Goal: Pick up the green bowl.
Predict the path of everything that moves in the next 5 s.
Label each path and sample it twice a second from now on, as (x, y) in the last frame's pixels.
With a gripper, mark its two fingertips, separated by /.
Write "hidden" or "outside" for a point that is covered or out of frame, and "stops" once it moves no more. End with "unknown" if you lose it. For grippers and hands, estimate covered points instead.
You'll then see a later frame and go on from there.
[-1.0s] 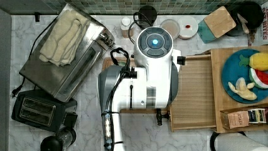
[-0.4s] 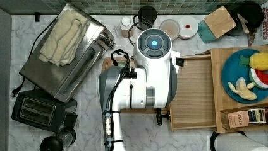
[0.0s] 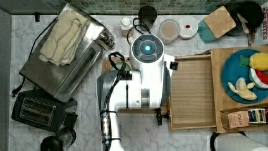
gripper: (142, 73)/(140, 70) (135, 75)/(131, 69) (135, 73)/(124, 59) (133, 74)/(121, 59) (129, 78)/(119, 63) (130, 88)/(120, 74) (129, 96)/(120, 82) (123, 92)/(115, 78) (120, 85)/(118, 80) (121, 85)/(120, 82) (125, 89)/(123, 87)

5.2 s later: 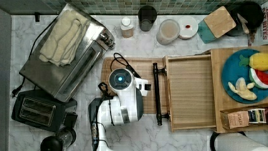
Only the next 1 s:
gripper: (127, 93)/(125, 90) (135, 91)/(133, 87) (153, 82)/(152, 78)

